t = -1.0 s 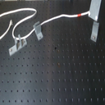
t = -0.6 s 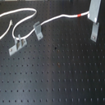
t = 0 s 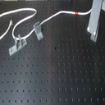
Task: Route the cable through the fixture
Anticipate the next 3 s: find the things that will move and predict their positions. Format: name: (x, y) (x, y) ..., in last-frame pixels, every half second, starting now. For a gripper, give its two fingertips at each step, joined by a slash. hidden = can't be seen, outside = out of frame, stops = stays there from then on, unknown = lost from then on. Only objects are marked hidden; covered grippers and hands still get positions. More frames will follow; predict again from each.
white cable with red band: (43, 22) (43, 21) (43, 20) (43, 20) (43, 20) (43, 19) (43, 19)
robot gripper: outside outside (92, 18)/(94, 16) (94, 17)/(96, 16) (90, 19)/(92, 17) (87, 20)/(89, 19) (85, 22)/(87, 21)

